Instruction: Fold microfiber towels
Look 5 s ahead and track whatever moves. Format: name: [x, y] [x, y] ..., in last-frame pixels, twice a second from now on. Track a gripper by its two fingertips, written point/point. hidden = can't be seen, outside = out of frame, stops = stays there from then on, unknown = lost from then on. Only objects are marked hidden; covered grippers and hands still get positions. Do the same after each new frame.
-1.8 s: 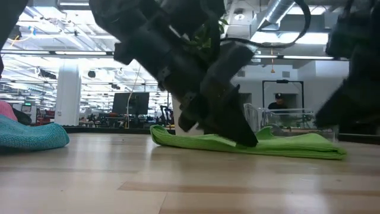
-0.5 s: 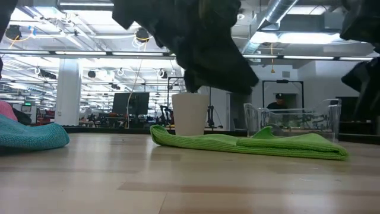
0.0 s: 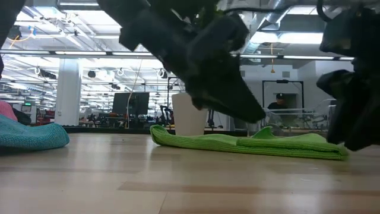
green microfiber towel: [248, 144] [248, 144] [253, 144] [255, 142] [245, 134] [235, 126] [229, 121] [229, 122] [220, 121] [211, 123] [205, 131]
robot's left gripper: [256, 121]/[261, 119] [252, 137]/[257, 136] [249, 139]/[254, 139] [238, 122]/[241, 120] [200, 131]/[200, 131] [187, 148]/[187, 148] [181, 135]/[181, 135] [155, 129]/[155, 129] [156, 136]/[156, 136] [166, 145]/[166, 145] [166, 145]/[166, 145]
robot's right gripper: [350, 149]/[330, 143] [348, 170]/[329, 161] [348, 168]/[340, 164] [343, 140]/[340, 139] [305, 115]/[303, 114] [243, 89]/[241, 88] [244, 89]/[243, 89] [249, 88]/[247, 87] [217, 83]/[215, 82] [201, 89]/[199, 88] [174, 111]/[172, 110]

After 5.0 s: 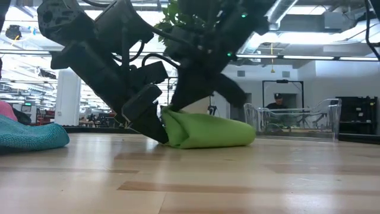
green microfiber towel: [205, 131] [203, 132] [200, 133] [198, 134] [198, 135] [198, 135] [198, 135] [201, 136] [203, 136] [214, 138] [235, 140]
robot's left gripper: [166, 145]/[166, 145] [167, 145]/[167, 145] [164, 139]/[164, 139] [151, 113]/[151, 113] [155, 90]/[155, 90] [156, 72]/[159, 68] [166, 97]/[171, 91] [161, 107]/[167, 101] [157, 130]/[163, 126] [187, 129]/[190, 125] [223, 94]/[223, 94]
robot's right gripper: [174, 111]/[172, 110] [170, 114]/[167, 111] [184, 78]/[179, 73] [208, 95]/[206, 93] [189, 89]/[191, 90] [188, 82]/[191, 86] [195, 98]/[200, 101] [207, 115]/[211, 116] [207, 105]/[210, 108] [269, 71]/[267, 77] [317, 73]/[308, 83]

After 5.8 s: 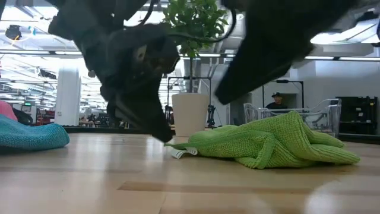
green microfiber towel: [270, 144] [270, 144] [272, 145] [273, 149] [273, 150] [275, 150] stops
robot's left gripper: [169, 141]/[169, 141] [162, 151]/[162, 151] [178, 114]/[178, 114] [217, 96]/[217, 96] [209, 130]/[209, 130] [215, 121]/[215, 121] [225, 105]/[225, 105] [222, 146]/[222, 146] [224, 95]/[224, 95] outside outside
robot's right gripper: [219, 101]/[222, 104] [202, 132]/[209, 130] [213, 74]/[221, 81] [250, 130]/[255, 133] [248, 68]/[254, 79] [278, 164]/[283, 165] [273, 87]/[278, 91] [294, 149]/[301, 151] [286, 94]/[292, 98] [297, 48]/[303, 56] [292, 89]/[292, 90]

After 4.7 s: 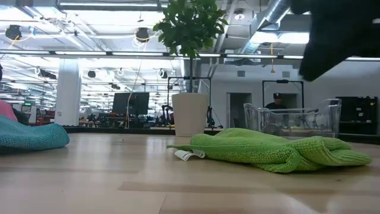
green microfiber towel: [277, 152] [277, 152] [277, 152] [275, 151] [234, 146] [180, 138] [169, 136] stops
robot's left gripper: outside outside outside outside outside outside outside [176, 63]/[176, 63] [170, 118]/[170, 118] [141, 116]/[141, 116] [156, 109]/[156, 109]
robot's right gripper: [303, 76]/[307, 80] [286, 111]/[286, 111] [264, 118]/[264, 118] [280, 138]/[280, 138] [256, 148]/[256, 148] [171, 118]/[171, 118] [196, 68]/[196, 68] [258, 44]/[258, 44] [274, 42]/[274, 43] [272, 50]/[272, 50] [271, 50]/[272, 51]

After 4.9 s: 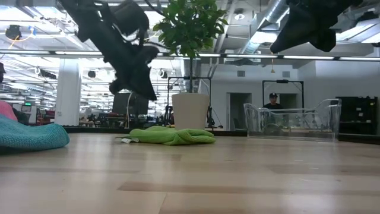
green microfiber towel: [169, 136] [169, 136] [144, 134] [125, 133] stops
robot's left gripper: [155, 101]/[155, 101] [162, 130]/[162, 130] [130, 135]/[130, 135] [117, 119]/[117, 119] [89, 63]/[89, 63] outside outside outside outside outside outside
robot's right gripper: [271, 51]/[272, 51] [271, 50]/[271, 50] [273, 52]/[273, 53] [270, 55]/[271, 55] [271, 55]/[272, 56] [267, 54]/[269, 57] [267, 53]/[268, 55] [267, 53]/[268, 55] [266, 53]/[268, 56] [265, 52]/[267, 55] [259, 45]/[261, 47]

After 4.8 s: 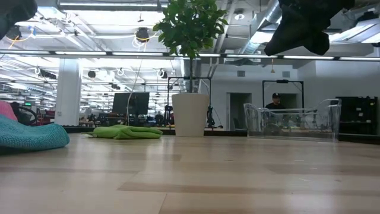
teal microfiber towel: [25, 135] [25, 134] [24, 133] [16, 116] [14, 119] [13, 118] [13, 120] [13, 122] [13, 123] [13, 123] [13, 113]
robot's right gripper: [265, 52]/[267, 54] [230, 36]/[231, 39] [153, 29]/[157, 40] [83, 34]/[86, 46] [35, 71]/[41, 78] [50, 86]/[51, 88] [39, 109]/[43, 109] [26, 101]/[30, 99] [32, 128]/[37, 127] [23, 109]/[29, 108] [20, 117]/[25, 115]

